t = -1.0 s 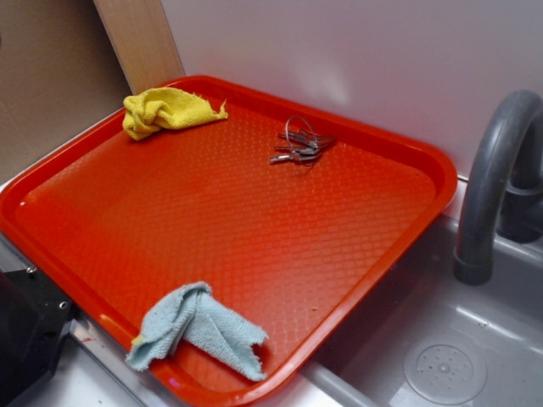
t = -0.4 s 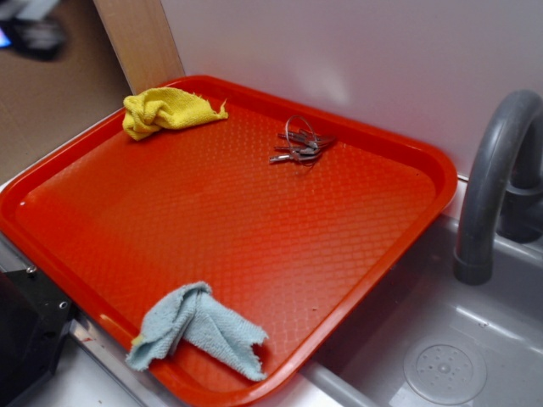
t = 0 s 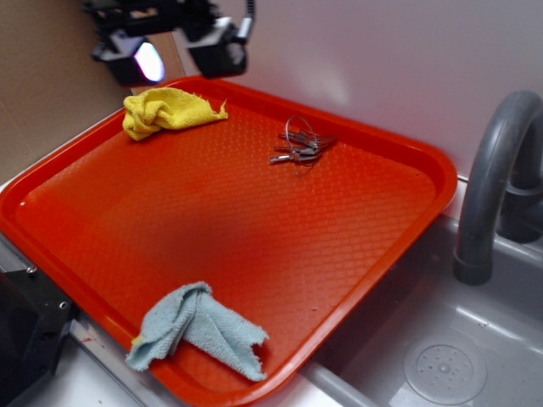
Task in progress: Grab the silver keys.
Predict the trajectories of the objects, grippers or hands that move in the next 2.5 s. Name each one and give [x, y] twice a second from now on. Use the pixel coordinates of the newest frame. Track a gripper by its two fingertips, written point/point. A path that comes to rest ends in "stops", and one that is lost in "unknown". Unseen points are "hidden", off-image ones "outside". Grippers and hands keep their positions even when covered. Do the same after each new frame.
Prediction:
silver keys on a wire ring: [302, 147] [302, 147] [302, 147] [294, 143] [253, 126] [93, 92]
robot's right gripper: [146, 76]/[210, 66] [208, 96]/[266, 81] [250, 116]/[307, 109] [279, 132]/[309, 131] [240, 87]/[254, 90] [64, 13]/[77, 18]

